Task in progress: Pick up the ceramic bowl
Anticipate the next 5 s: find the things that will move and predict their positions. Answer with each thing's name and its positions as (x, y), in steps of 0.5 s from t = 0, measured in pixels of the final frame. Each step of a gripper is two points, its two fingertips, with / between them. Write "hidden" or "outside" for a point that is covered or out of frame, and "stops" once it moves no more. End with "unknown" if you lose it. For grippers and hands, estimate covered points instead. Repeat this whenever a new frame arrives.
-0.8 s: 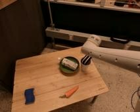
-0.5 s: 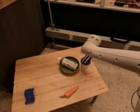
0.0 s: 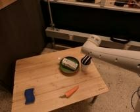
robot's right gripper: (95, 54)/(81, 52) (95, 55)/(81, 52) (95, 54)/(81, 52) (95, 54)/(80, 52) (92, 41)/(78, 42) (88, 31)/(76, 35) (87, 32)/(75, 37) (87, 43)/(76, 48) (85, 48)/(76, 52) (82, 47)/(74, 51) (80, 53)/(72, 57)

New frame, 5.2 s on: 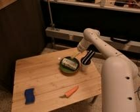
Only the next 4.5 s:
green ceramic bowl: (69, 65) (69, 65) (69, 65) (69, 65) (69, 65) (69, 65) (69, 65) (69, 65) (68, 66) (66, 65)
small plastic bottle with white label: (68, 64) (68, 64) (68, 64) (68, 64) (68, 64) (68, 64) (68, 64) (68, 64) (66, 65) (64, 64)
robot's right gripper: (79, 54)/(72, 59) (79, 55)/(71, 60) (80, 54)/(72, 59) (80, 55)/(73, 59) (79, 56)/(73, 59) (79, 57)/(73, 60) (78, 59)/(72, 62) (77, 61)/(72, 64) (74, 62)/(74, 62) (72, 57)/(71, 57)

